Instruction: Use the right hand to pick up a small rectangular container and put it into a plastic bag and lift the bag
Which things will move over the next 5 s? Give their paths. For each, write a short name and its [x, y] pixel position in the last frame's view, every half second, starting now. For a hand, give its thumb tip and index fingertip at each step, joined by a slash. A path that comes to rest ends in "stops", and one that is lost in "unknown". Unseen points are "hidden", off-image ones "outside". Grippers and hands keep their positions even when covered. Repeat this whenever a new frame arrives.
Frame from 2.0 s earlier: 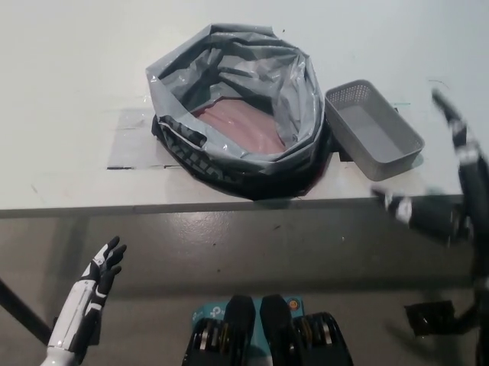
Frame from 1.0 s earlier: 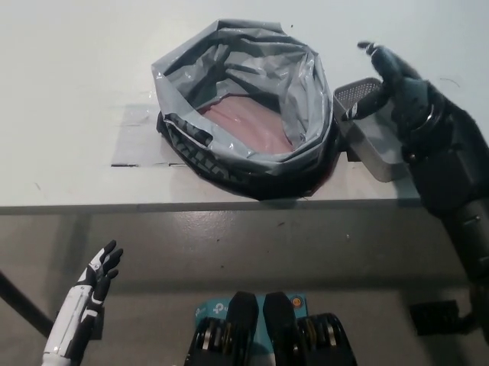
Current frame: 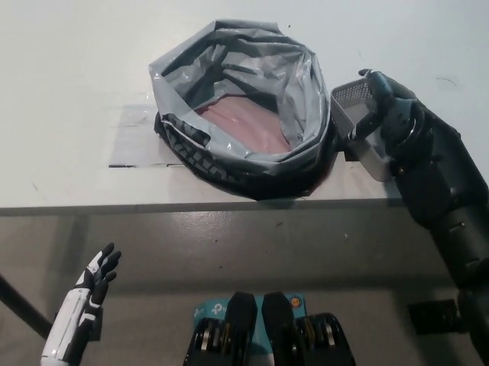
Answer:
small gray perforated container: [378, 130] [380, 128] [383, 125] [388, 120] [392, 112] [403, 32] hidden [247, 18] [225, 78] [243, 93] [238, 109]
left robot hand: [115, 274]/[112, 244] [115, 273]/[112, 243] [112, 272]/[112, 240] [105, 275]/[112, 236] [113, 273]/[111, 244] [110, 285]/[109, 256] [109, 283]/[107, 254] [110, 279]/[108, 250] [111, 279]/[110, 249] [111, 280]/[110, 250] [109, 282]/[108, 252]
right robot hand: [348, 140]/[360, 72] [355, 153]/[366, 91] [355, 140]/[369, 93] [349, 117]/[375, 94] [372, 94]/[407, 86] [397, 0]/[439, 6] outside outside [194, 89]/[211, 45] [217, 109]/[228, 70] [219, 130]/[220, 91]

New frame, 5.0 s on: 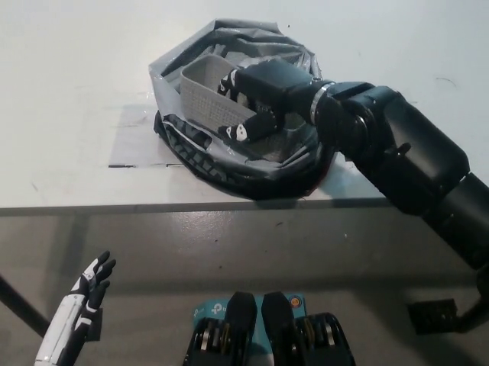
small gray perforated container: [238, 109] [241, 130] [241, 130] [241, 130] [241, 130] [241, 130] [241, 129] [241, 128] [233, 138] [249, 103] [260, 107]
black and gray plastic bag: [244, 112] [244, 114] [244, 114] [244, 114] [244, 114] [244, 114] [244, 115] [245, 117] [237, 115] [254, 88] [261, 79]
left robot hand: [109, 282]/[108, 252] [107, 284]/[107, 254] [106, 283]/[106, 253] [106, 284]/[105, 254] [107, 284]/[106, 253] [107, 281]/[107, 251] [108, 278]/[107, 248] [109, 275]/[108, 245] [106, 273]/[110, 238] [114, 273]/[110, 234] [118, 272]/[110, 233]
right robot hand: [219, 130]/[220, 91] [225, 129]/[219, 88] [227, 108]/[218, 57] [240, 52]/[233, 6] [264, 32]/[271, 8] [278, 77]/[289, 27] [288, 108]/[301, 51] [290, 119]/[305, 66] [288, 63]/[288, 47] [309, 32]/[314, 25] [306, 0]/[307, 0]

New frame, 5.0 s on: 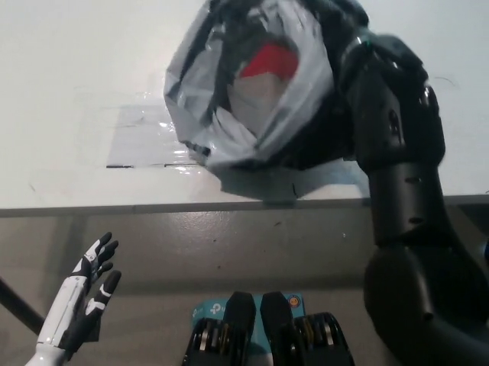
small gray perforated container: [260, 107] [164, 23] hidden hidden hidden hidden [200, 120] stops
black and gray plastic bag: [261, 79] [183, 15] [164, 3] [105, 2] [162, 64] [189, 104] [212, 109] stops
left robot hand: [118, 272]/[110, 233] [124, 272]/[111, 233] [128, 272]/[112, 232] [131, 268]/[112, 228] [134, 267]/[114, 225] [138, 265]/[120, 223] [141, 265]/[123, 222] [141, 265]/[124, 223] [132, 265]/[123, 225] [121, 255]/[123, 223] [121, 232]/[123, 201]
right robot hand: [306, 0]/[307, 0] outside outside outside [195, 0]/[206, 0] [197, 25]/[216, 11] [222, 41]/[248, 2] [238, 7]/[261, 0] outside outside [400, 161]/[444, 51]

